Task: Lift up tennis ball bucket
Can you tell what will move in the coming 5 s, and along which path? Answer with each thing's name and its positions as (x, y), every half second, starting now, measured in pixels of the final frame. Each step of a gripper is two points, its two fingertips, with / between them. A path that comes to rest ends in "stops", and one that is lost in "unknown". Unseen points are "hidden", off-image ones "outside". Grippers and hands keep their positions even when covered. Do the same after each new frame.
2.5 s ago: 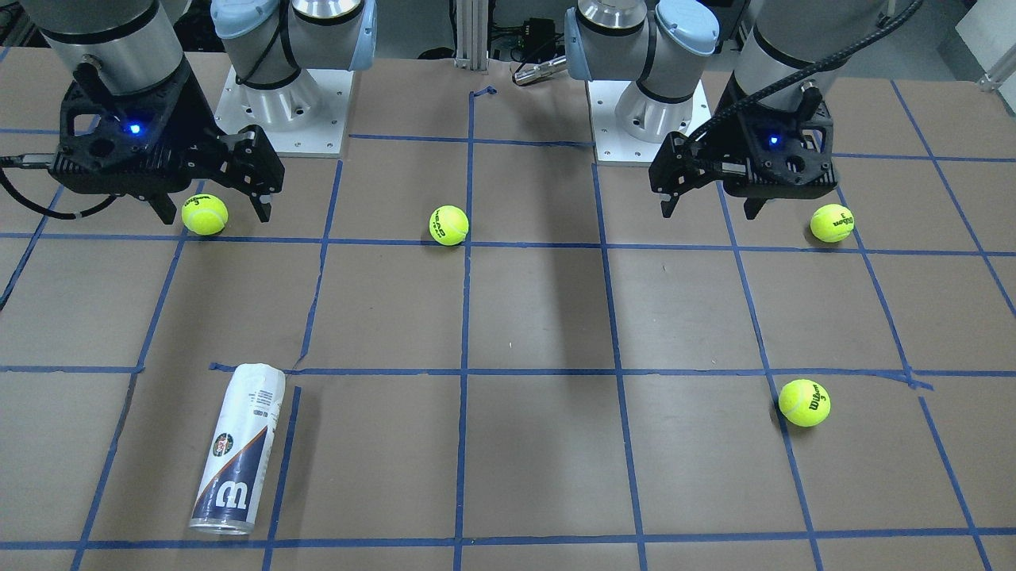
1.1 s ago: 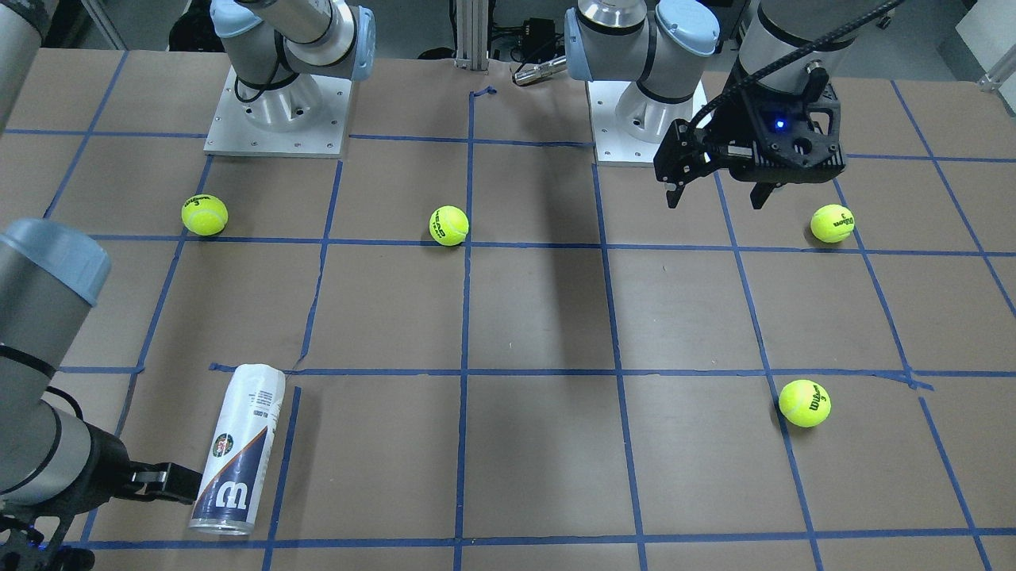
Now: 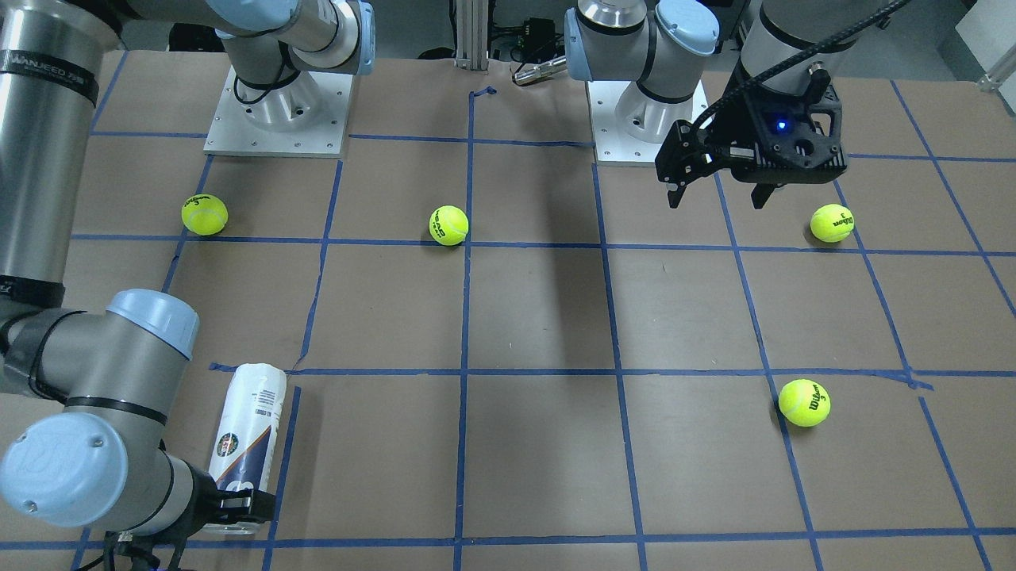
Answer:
clear tennis ball can with white and blue label: (238, 449) (238, 449) hidden hidden hidden hidden (482, 385) (484, 400) stops
robot's left gripper: (759, 198)/(681, 198) (760, 197)/(682, 198) (781, 192)/(703, 195) (819, 186)/(740, 192) (831, 184)/(753, 191) (837, 184)/(759, 192) (837, 184)/(759, 193) (837, 186)/(759, 194) (818, 195)/(743, 199) (767, 254)/(701, 253) (719, 338)/(661, 337)
robot's right gripper: (265, 515)/(195, 517) (274, 501)/(211, 504) (268, 515)/(216, 517) (302, 507)/(262, 513) (431, 452)/(397, 471) (537, 384)/(520, 415) (539, 386)/(530, 427) (539, 376)/(525, 433) (470, 338)/(438, 402) (374, 222)/(311, 277) (335, 166)/(245, 188)

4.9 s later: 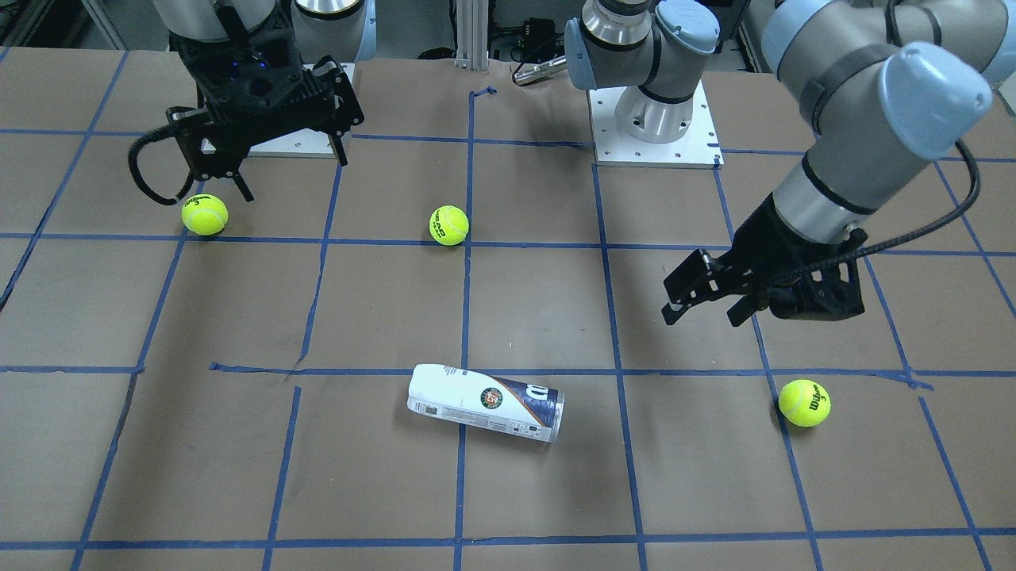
clear tennis ball can with white and blue label: (484, 403) (484, 403) (484, 403) (484, 403) (482, 403) (457, 403) (506, 417) (559, 430) (622, 442) (607, 439) (588, 434)
robot's left gripper: (734, 318)/(673, 317) (676, 378)/(622, 378) (622, 402)/(569, 399) (586, 408)/(534, 401) (556, 404)/(505, 394) (534, 405)/(503, 400) (545, 421)/(534, 421) (608, 438)/(603, 438) (656, 452)/(651, 453) (621, 459)/(615, 459) (580, 442)/(575, 442)
robot's right gripper: (341, 163)/(256, 195) (319, 198)/(225, 203) (267, 211)/(174, 207) (265, 198)/(174, 195) stops

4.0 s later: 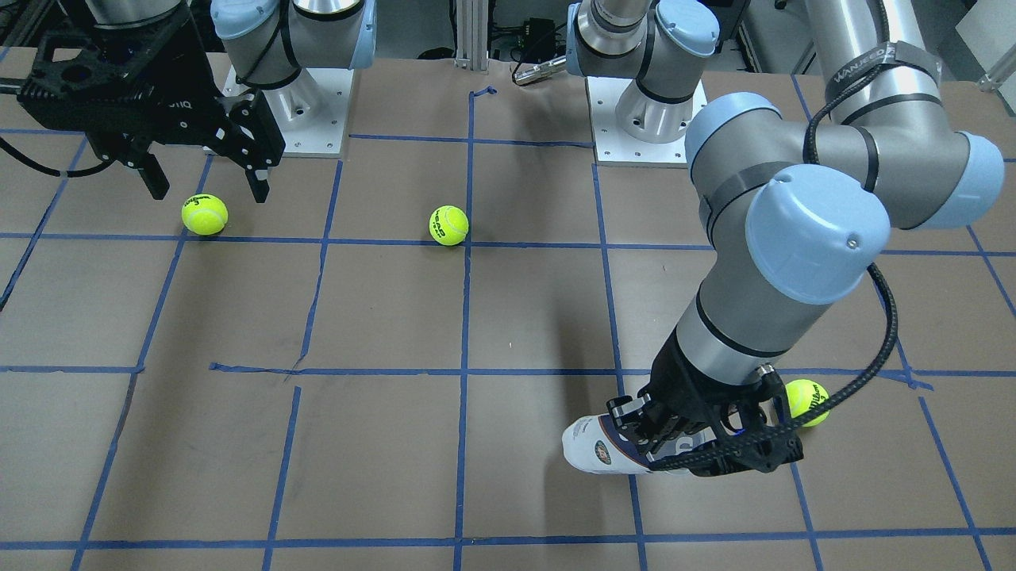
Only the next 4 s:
clear tennis ball can with white and blue label: (625, 443) (606, 438) (587, 434) (568, 430) stops
robot's left gripper: (656, 454)/(651, 454) (618, 458)/(612, 458) (578, 441)/(573, 441) (555, 432)/(548, 431) (572, 410)/(523, 407) (663, 346)/(573, 345) (806, 276)/(715, 274) (828, 226)/(744, 225) (822, 214)/(738, 213)
robot's right gripper: (261, 198)/(169, 196) (261, 198)/(168, 196) (261, 198)/(168, 196) (261, 198)/(168, 196) (261, 198)/(168, 196) (261, 198)/(169, 196) (261, 197)/(169, 195) (271, 207)/(174, 211) (251, 229)/(153, 227)

